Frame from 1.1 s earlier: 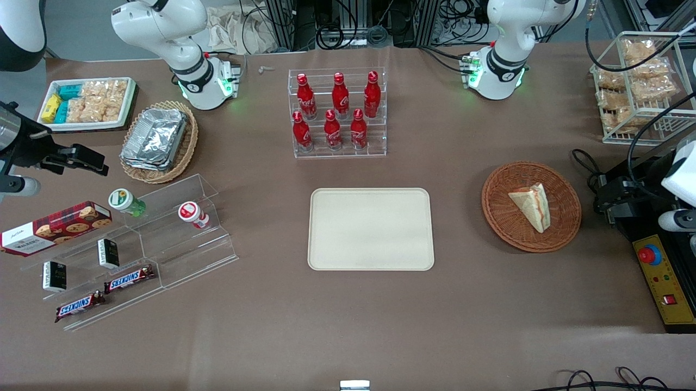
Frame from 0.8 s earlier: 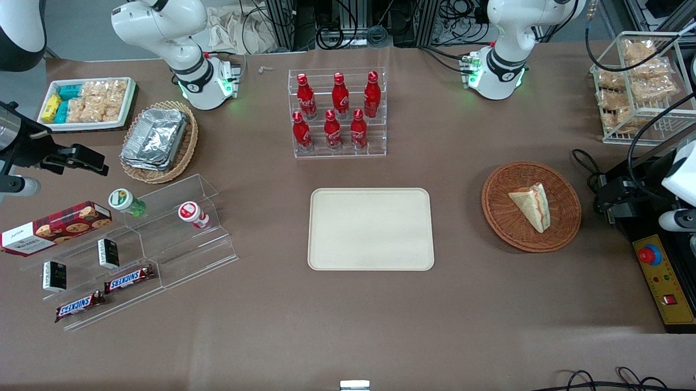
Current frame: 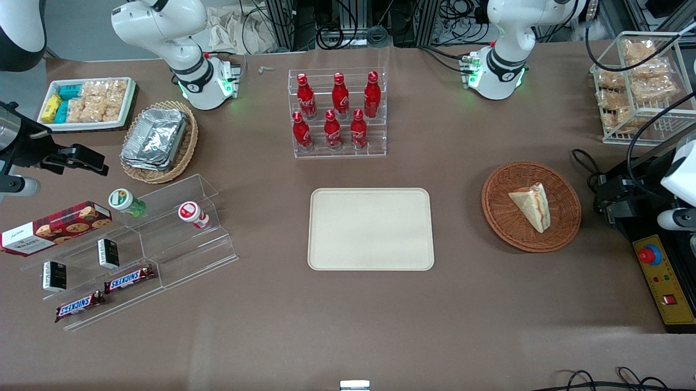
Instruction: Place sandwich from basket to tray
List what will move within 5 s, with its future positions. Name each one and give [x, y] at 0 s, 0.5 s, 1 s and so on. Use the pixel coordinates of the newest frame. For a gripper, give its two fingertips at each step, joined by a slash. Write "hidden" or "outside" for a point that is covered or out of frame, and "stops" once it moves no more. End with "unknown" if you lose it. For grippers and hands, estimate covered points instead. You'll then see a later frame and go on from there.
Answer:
triangular wrapped sandwich: [533, 206] [533, 206] [533, 206] [533, 206] [533, 206] [533, 206] [537, 206] [548, 204] [558, 202] [584, 199] [559, 203]
gripper: [601, 205]/[649, 204] [598, 201]/[643, 197] [578, 189]/[619, 183] [550, 184]/[584, 175] [532, 189]/[562, 180] [529, 202]/[555, 191] [523, 201]/[547, 188] [529, 197]/[535, 194] [554, 191]/[560, 188] [598, 178]/[605, 176] [561, 186]/[568, 185]

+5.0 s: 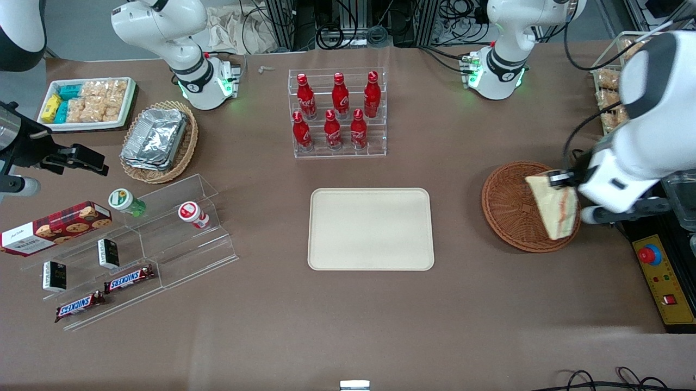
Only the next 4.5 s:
triangular wrapped sandwich: [554, 204] [477, 217] hidden hidden hidden hidden hidden [416, 236] stops
gripper: [555, 186]/[562, 185] [476, 202]/[482, 201] [412, 208]/[417, 208] [409, 215]/[414, 215] [412, 220]/[417, 220] [411, 226]/[434, 223] [430, 230]/[464, 225] [503, 206]/[544, 201] [548, 198]/[591, 192] [577, 198]/[618, 188]

